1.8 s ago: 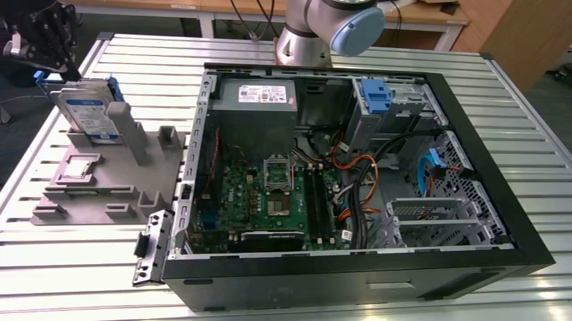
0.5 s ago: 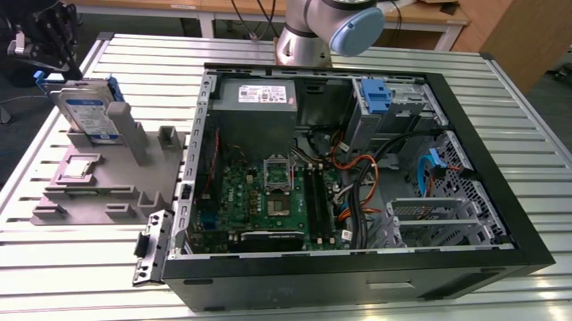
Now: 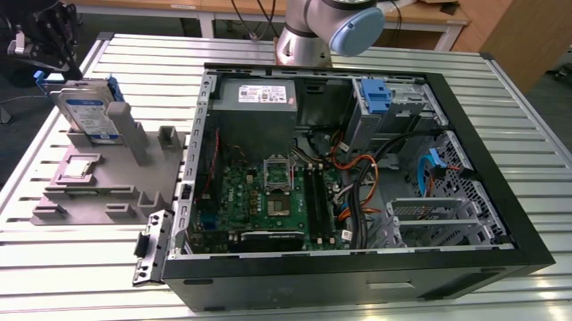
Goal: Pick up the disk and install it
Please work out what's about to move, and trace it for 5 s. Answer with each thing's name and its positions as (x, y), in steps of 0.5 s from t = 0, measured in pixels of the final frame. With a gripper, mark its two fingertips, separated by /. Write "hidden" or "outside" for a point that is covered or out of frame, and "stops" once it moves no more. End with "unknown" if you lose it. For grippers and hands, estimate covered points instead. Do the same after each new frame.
gripper: (75, 78)/(74, 78) (75, 78)/(74, 79) (77, 74)/(72, 83) (79, 70)/(69, 86) (81, 65)/(66, 88) (81, 63)/(64, 89) (81, 64)/(65, 89) (81, 65)/(65, 90) (81, 67)/(66, 92) (82, 69)/(68, 95) (82, 72)/(69, 97)

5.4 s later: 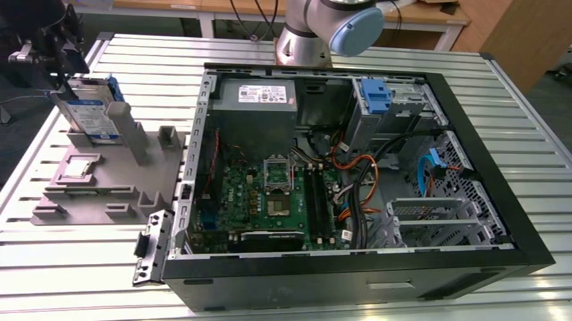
gripper: (82, 74)/(70, 99) (83, 76)/(72, 102) (85, 79)/(75, 104) (86, 79)/(75, 104) (87, 78)/(77, 103) (88, 80)/(78, 104) stops

